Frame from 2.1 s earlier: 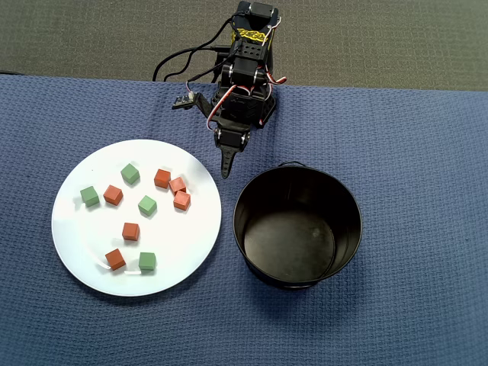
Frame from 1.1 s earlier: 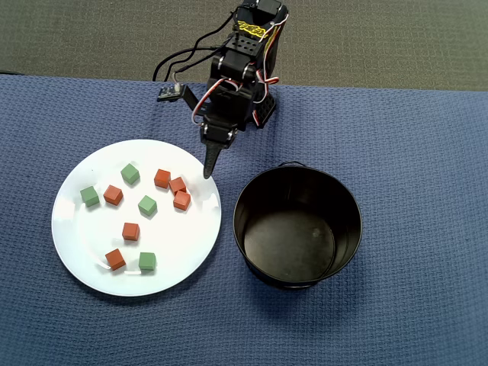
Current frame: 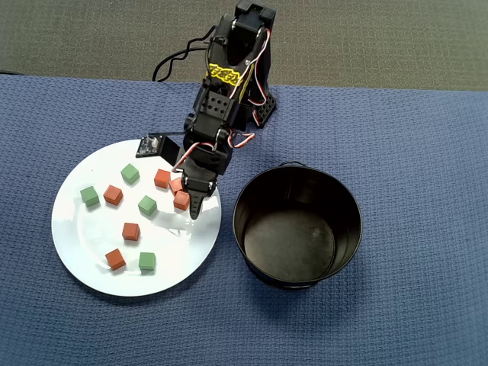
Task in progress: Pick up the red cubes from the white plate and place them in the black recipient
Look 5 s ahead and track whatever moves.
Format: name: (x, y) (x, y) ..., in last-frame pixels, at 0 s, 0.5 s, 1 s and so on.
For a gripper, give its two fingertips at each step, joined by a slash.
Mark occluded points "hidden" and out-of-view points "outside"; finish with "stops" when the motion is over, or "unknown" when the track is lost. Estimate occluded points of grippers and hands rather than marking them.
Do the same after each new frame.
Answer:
red cube: (181, 201) (181, 201) (180, 204) (176, 197) (208, 205) (276, 224) (297, 222) (281, 213) stops
gripper: (199, 199)/(196, 212) (189, 203)/(185, 216) (182, 202)/(180, 208) (178, 196)/(177, 198) (189, 203)/(188, 205) (300, 214)/(302, 218) (201, 205)/(196, 225) (177, 191)/(178, 210) (204, 173)/(219, 187) (196, 166)/(212, 176) (183, 167)/(197, 177)

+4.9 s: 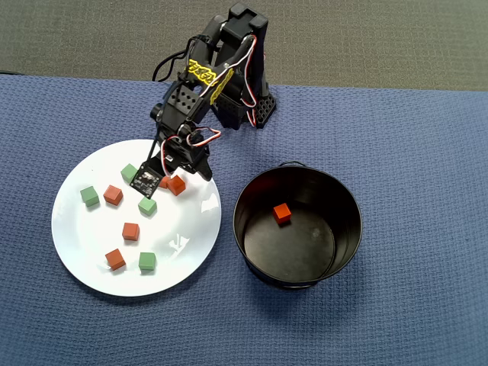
red cube: (176, 185) (176, 185) (176, 185) (175, 187) (171, 185) (172, 186) (197, 199) (279, 222) (323, 227) stops
red cube: (162, 178) (162, 179) (160, 182) (158, 185) stops
gripper: (185, 167)/(199, 176) (176, 174)/(188, 183) (171, 179)/(182, 189) (167, 182)/(176, 190) (167, 184)/(171, 187) (170, 187)/(171, 189) (181, 189)/(181, 191) (284, 217)/(285, 219) (213, 201)/(220, 219) (160, 185)/(156, 203) (179, 173)/(178, 188)

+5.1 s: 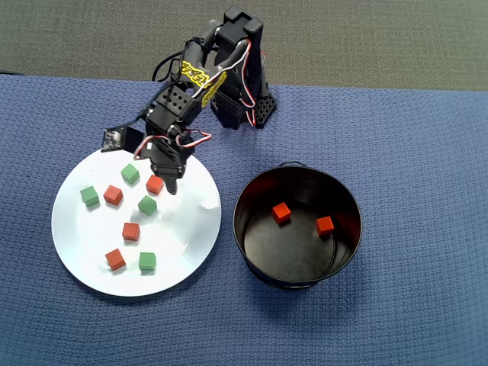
red cube: (155, 185) (155, 185) (155, 185) (156, 186) (154, 185) (151, 184) (210, 194) (286, 206) (311, 243) (314, 252) (314, 252)
gripper: (178, 171)/(176, 186) (166, 176)/(163, 190) (157, 180)/(151, 193) (156, 182)/(150, 192) (161, 184)/(159, 187) (154, 183)/(153, 185) (183, 182)/(182, 184) (293, 208)/(293, 210) (270, 210)/(275, 224) (162, 187)/(155, 199) (128, 180)/(119, 191)

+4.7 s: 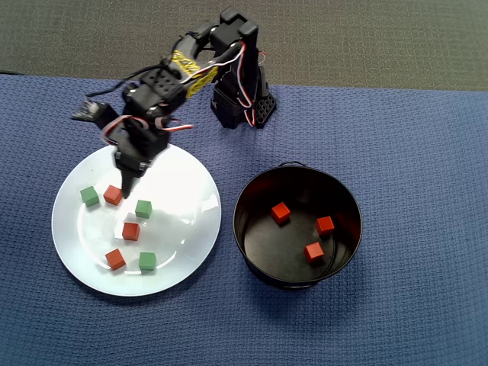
red cube: (314, 252) (314, 252) (314, 252) (314, 252) (314, 252) (314, 252) (310, 263) (303, 266) (299, 266) stops
red cube: (113, 195) (113, 195) (113, 196) (112, 195) (106, 188) (192, 199) (269, 202) (294, 206) (290, 208) stops
gripper: (142, 181)/(133, 193) (123, 183)/(114, 194) (113, 188)/(105, 199) (115, 194)/(112, 200) (107, 187)/(106, 189) (189, 195)/(188, 197) (302, 204)/(309, 212) (198, 205)/(200, 223) (134, 204)/(131, 219) (129, 215)/(126, 231) (132, 228)/(129, 244)

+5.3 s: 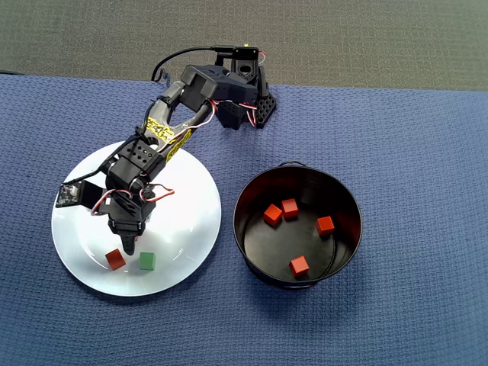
red cube: (130, 232) hidden (147, 214) (248, 224) (282, 255) stops
red cube: (115, 259) (115, 259) (115, 259) (115, 259) (115, 259) (115, 259) (115, 259) (115, 259) (115, 259) (115, 259) (166, 247)
gripper: (134, 229)/(132, 246) (134, 230)/(134, 232) (140, 210)/(140, 213) (258, 216)/(259, 219) (205, 218)/(208, 240) (131, 219)/(134, 242) (119, 232)/(130, 253) (109, 244)/(116, 264) (113, 253)/(118, 266) (117, 257)/(118, 260) (110, 244)/(110, 247)

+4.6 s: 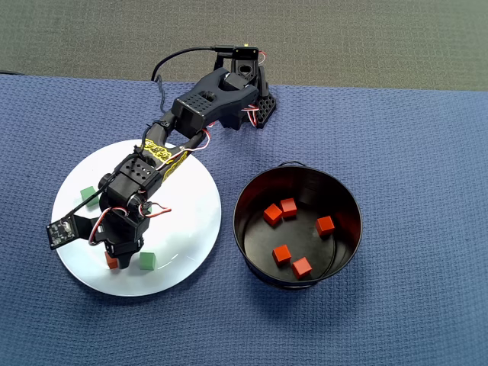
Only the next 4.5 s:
red cube: (325, 226) (325, 226) (325, 226) (323, 224) (321, 221) (319, 217) stops
red cube: (282, 255) (282, 255) (282, 255) (280, 256) (276, 258) (273, 260) stops
red cube: (114, 259) (179, 243) (244, 227) (280, 227) (297, 236) (313, 245) stops
gripper: (116, 257)/(117, 259) (110, 234)/(110, 236) (219, 220)/(219, 222) (289, 215)/(303, 233) (186, 190)/(186, 192) (170, 186)/(170, 186) (215, 183)/(215, 183) (240, 171)/(240, 171) stops

